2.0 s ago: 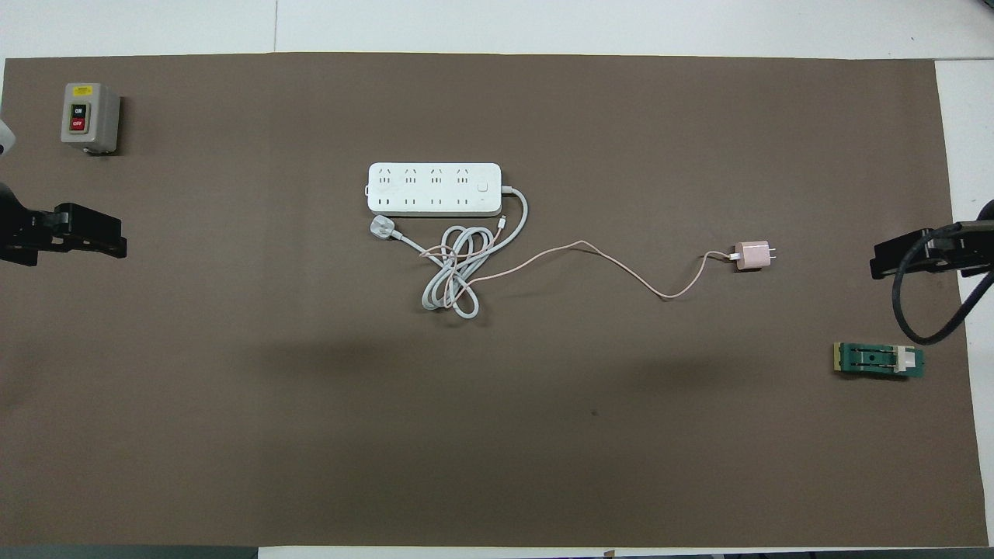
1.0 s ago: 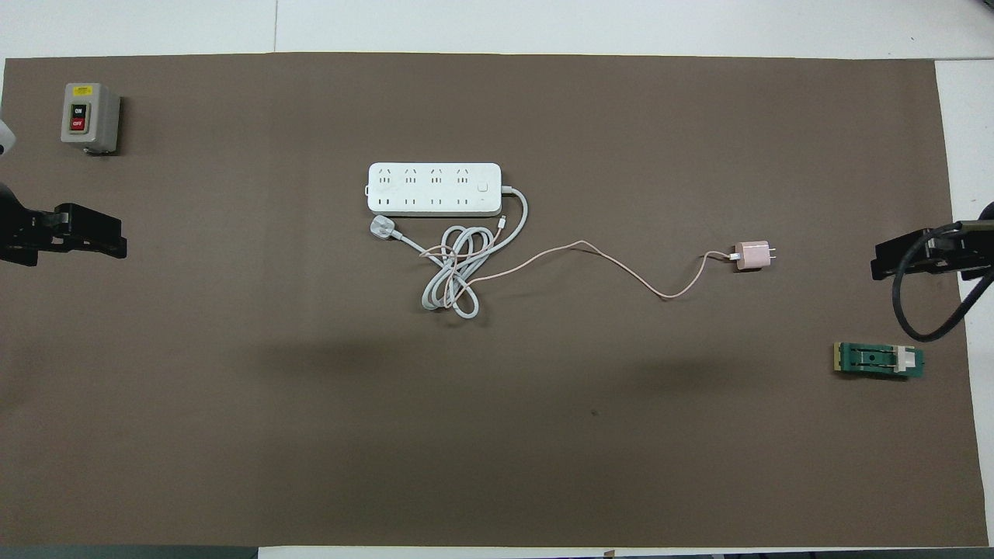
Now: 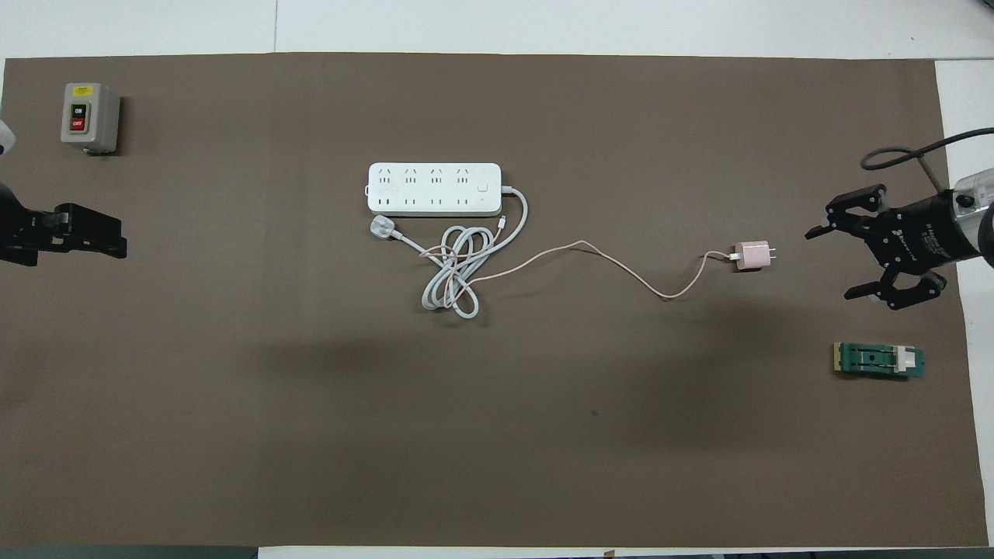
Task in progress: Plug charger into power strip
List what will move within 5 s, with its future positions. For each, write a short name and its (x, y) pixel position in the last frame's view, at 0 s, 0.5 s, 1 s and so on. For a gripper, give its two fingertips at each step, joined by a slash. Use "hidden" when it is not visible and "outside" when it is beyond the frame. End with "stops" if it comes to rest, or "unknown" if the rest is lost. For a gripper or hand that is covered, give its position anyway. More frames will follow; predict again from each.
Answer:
pink charger: (753, 255) (753, 255) (753, 255) (753, 255) (753, 255) (753, 256) (746, 252) (703, 222) (609, 196) (521, 199) (454, 228)
robot's left gripper: (117, 248)/(32, 257) (116, 249)/(32, 258) (132, 238)/(47, 244) (235, 255)/(153, 246) (280, 271)/(201, 257) (287, 271)/(213, 264) (275, 245)/(230, 256) (286, 243)/(251, 259) (301, 201)/(295, 231) (329, 170)/(346, 199) (370, 181)/(383, 197)
robot's right gripper: (828, 283)/(805, 224) (792, 296)/(772, 242) (785, 295)/(766, 243) (782, 289)/(764, 237) (769, 283)/(754, 232) (764, 279)/(752, 238) (755, 268)/(747, 242) (715, 232)/(708, 203) (607, 204)/(605, 171) (481, 233)/(479, 200) (454, 249)/(451, 216)

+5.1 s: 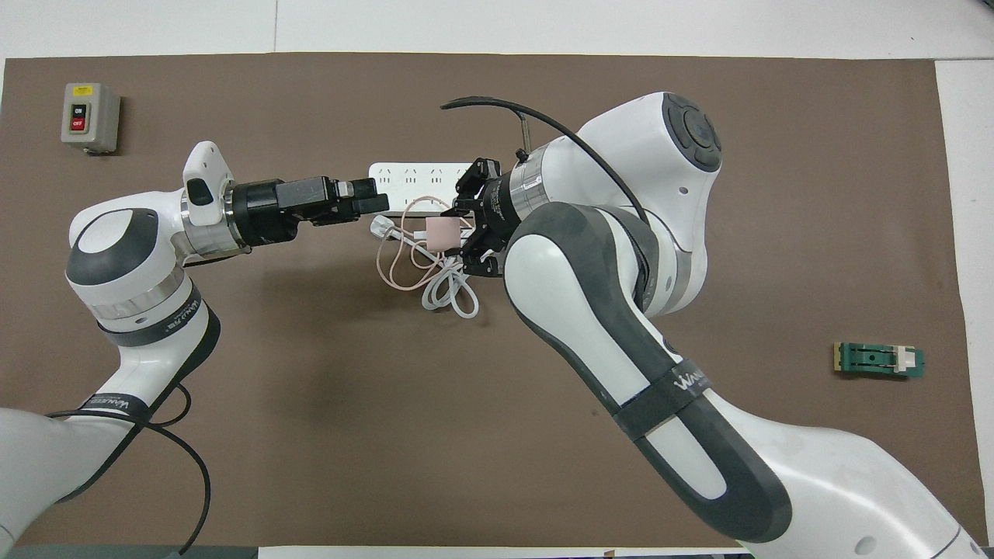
pink charger: (444, 233) (440, 234) (440, 234) (441, 231) (442, 228) (438, 223) (431, 217) (390, 216) (367, 220) (372, 226) (367, 218)
robot's left gripper: (373, 184)/(385, 198) (416, 217)/(422, 225) (425, 228)/(431, 240) (442, 235)/(446, 247) (448, 235)/(449, 241) (439, 218)/(438, 224) (436, 221)/(435, 227) (399, 228)/(394, 230) (367, 235)/(358, 230) (377, 252)/(365, 243) (364, 236)/(352, 221)
robot's right gripper: (453, 250)/(450, 217) (450, 252)/(448, 219) (451, 252)/(448, 219) (454, 250)/(451, 216) (452, 245)/(450, 212) (462, 257)/(459, 191) (551, 215)/(546, 145) (727, 197)/(690, 131) (821, 180)/(756, 140) (925, 157)/(845, 150) (982, 188)/(898, 196)

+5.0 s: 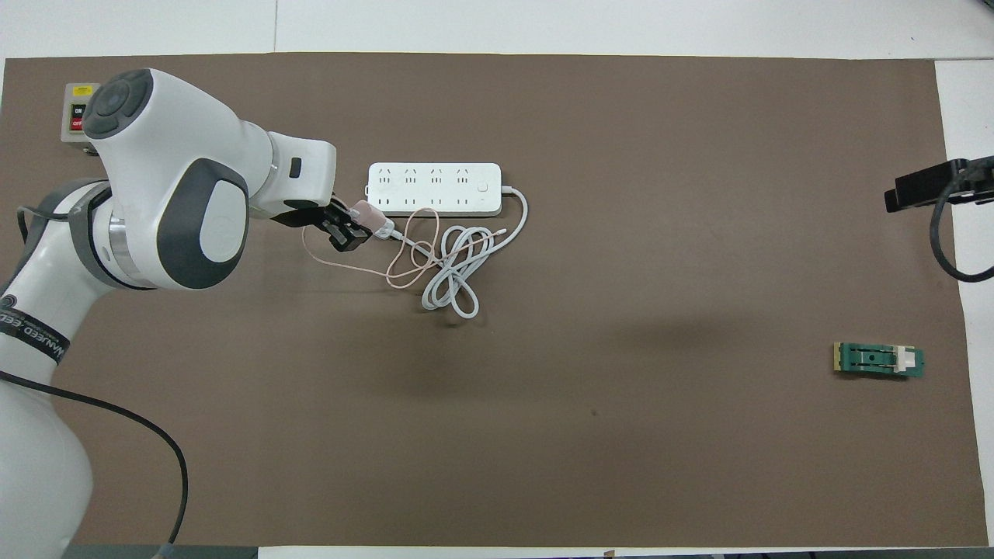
robot's left gripper: (365, 235)/(352, 220) (362, 224)/(351, 205) (367, 212)/(358, 192) (359, 208)/(351, 188) (361, 196)/(352, 176) (366, 202)/(358, 182) (367, 207)/(360, 187) (373, 207)/(366, 188) (374, 209)/(367, 189) (373, 208)/(366, 188) (362, 203)/(355, 183)
robot's right gripper: (983, 190)/(899, 197) (991, 238)/(909, 246) outside/(912, 254) outside/(913, 254) outside/(932, 257) outside/(935, 269) stops

